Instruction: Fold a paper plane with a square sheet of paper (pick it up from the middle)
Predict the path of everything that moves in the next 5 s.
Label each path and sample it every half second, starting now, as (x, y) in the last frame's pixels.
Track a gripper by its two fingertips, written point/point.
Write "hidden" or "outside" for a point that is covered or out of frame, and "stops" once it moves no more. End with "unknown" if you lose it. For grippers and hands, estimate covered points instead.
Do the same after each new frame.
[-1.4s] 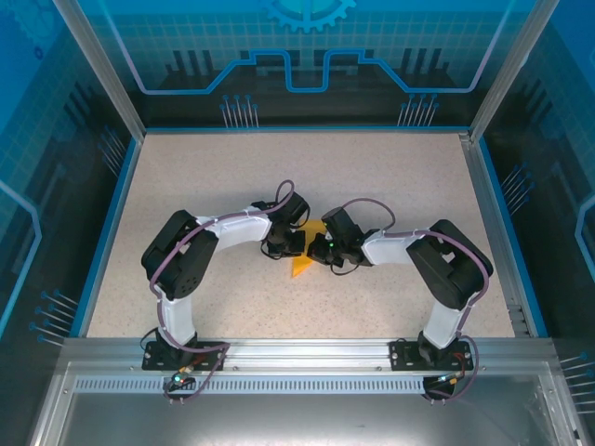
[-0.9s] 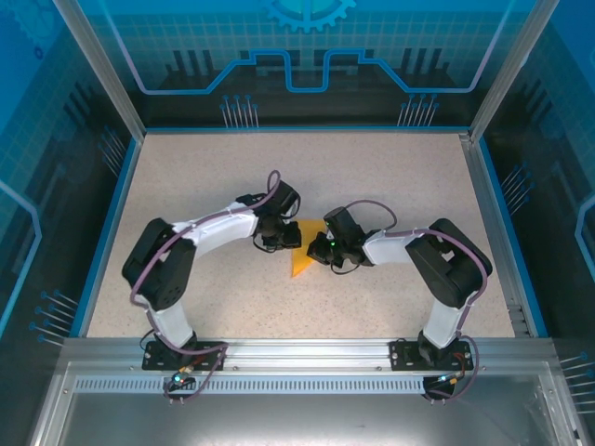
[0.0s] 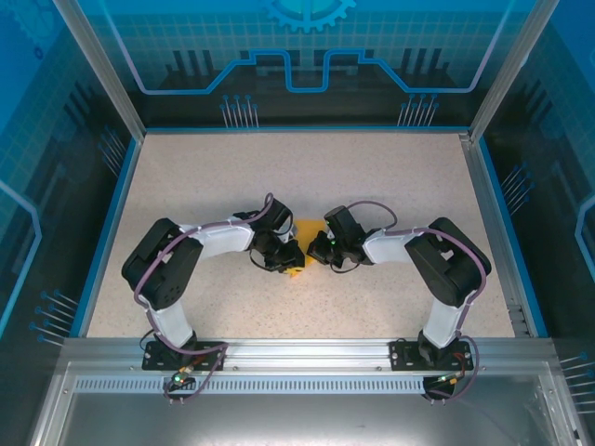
robot's left gripper: (299, 270)/(302, 269) (298, 272)/(301, 271) (296, 272)/(300, 271) (294, 275)/(298, 274) (291, 276)/(294, 275) (287, 277)/(290, 276) (294, 271)/(296, 271) stops
robot's right gripper: (309, 255)/(309, 255) (309, 255)/(309, 255) (309, 255)/(309, 255) (309, 255)/(309, 255) (309, 255)/(309, 255) (309, 255)/(309, 255) (309, 254)/(309, 254) (309, 252)/(309, 252) (300, 263)/(300, 263) (303, 263)/(303, 263) (328, 245)/(328, 245)

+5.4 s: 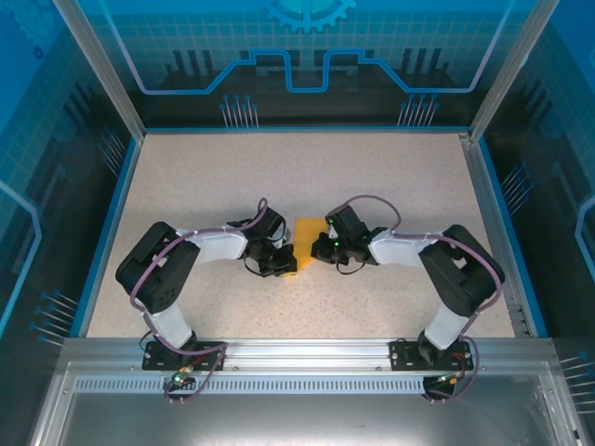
robot's left gripper: (294, 273)/(294, 273) (294, 272)/(295, 272) (304, 260)/(304, 260) (302, 266)/(303, 266) (297, 272)/(297, 272) (286, 285)/(286, 285) (296, 269)/(297, 269) (310, 259)/(311, 259) (301, 259)/(302, 259) stops
robot's right gripper: (313, 253)/(313, 253) (311, 255)/(311, 255) (311, 255)/(311, 255) (312, 255)/(312, 255) (312, 256)/(312, 256) (312, 256)/(312, 256) (323, 263)/(323, 263) (331, 257)/(343, 262) (330, 255)/(340, 261) (329, 255)/(337, 261) (329, 253)/(336, 257)

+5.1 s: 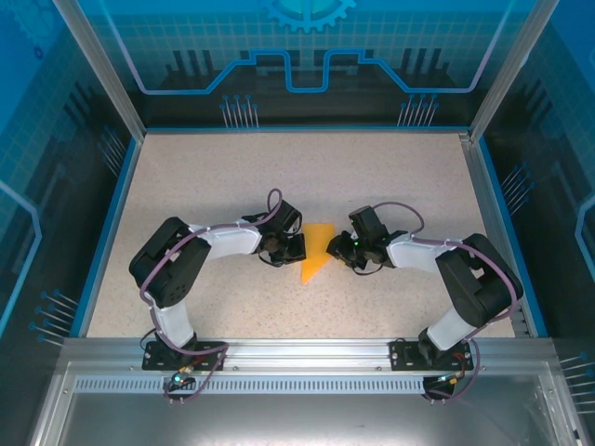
orange folded paper: (316, 249) (316, 249) (316, 249) (316, 249) (316, 249) (316, 249) (319, 244) (324, 238) (324, 244) (325, 250) (325, 254)
robot's left gripper: (301, 258)/(301, 258) (301, 258)/(301, 258) (301, 259)/(301, 258) (301, 258)/(301, 258) (301, 258)/(301, 258) (301, 259)/(301, 258) (298, 260)/(300, 259) (291, 235)/(305, 233) (287, 234)/(306, 235) (292, 242)/(311, 251) (300, 251)/(310, 261)
robot's right gripper: (329, 251)/(336, 256) (327, 247)/(334, 252) (329, 250)/(336, 255) (325, 248)/(331, 252) (318, 251)/(324, 255) (322, 252)/(326, 255) (327, 254)/(327, 254) (335, 240)/(335, 240) (330, 233)/(330, 233) (331, 250)/(331, 250) (332, 252)/(332, 252)

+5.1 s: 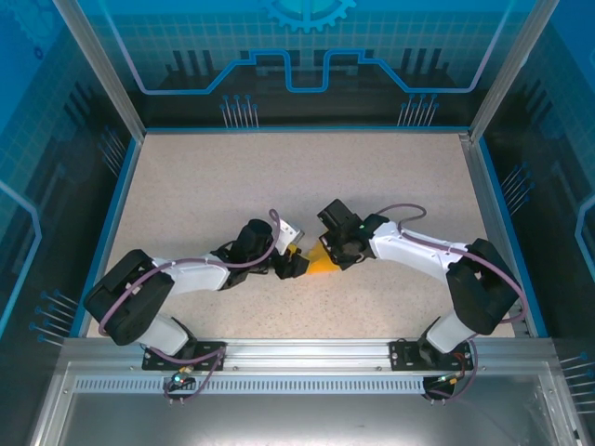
robot's left gripper: (300, 252)/(310, 262) (306, 258)/(312, 266) (307, 259)/(310, 263) (308, 261)/(309, 262) (309, 262)/(309, 262) (307, 263)/(308, 263) (304, 265)/(304, 264) (297, 264)/(303, 263) (293, 260)/(300, 257) (306, 258)/(309, 256) (307, 263)/(307, 263)
robot's right gripper: (331, 252)/(331, 252) (326, 250)/(326, 250) (324, 252)/(324, 252) (324, 229)/(339, 247) (324, 243)/(341, 254) (320, 247)/(331, 256) (319, 252)/(329, 261) (317, 252)/(326, 260) stops

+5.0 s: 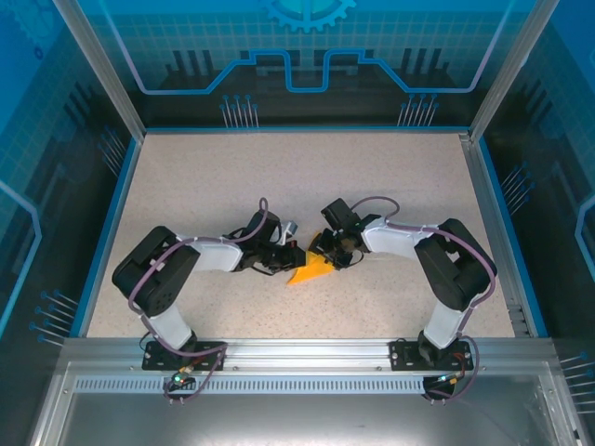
robot's right gripper: (314, 254)/(326, 262) (313, 252)/(326, 262) (317, 255)/(327, 262) (317, 256)/(327, 263) (317, 256)/(327, 263) (316, 255)/(327, 263) (316, 255)/(327, 263) (316, 256)/(327, 264) (315, 253)/(327, 261) (318, 243)/(321, 244) (313, 254)/(314, 254)

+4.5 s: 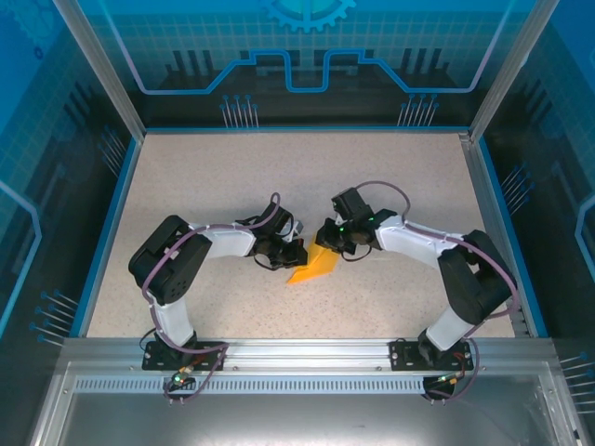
robot's right gripper: (318, 242)/(322, 244) (313, 254)/(314, 254) (319, 255)/(320, 256) (315, 256)/(316, 257) (315, 259)/(316, 259) (330, 246)/(332, 247) (347, 232)/(348, 232) (321, 247)/(323, 248) (340, 235)/(342, 236) (315, 250)/(317, 251) (315, 252)/(316, 252)

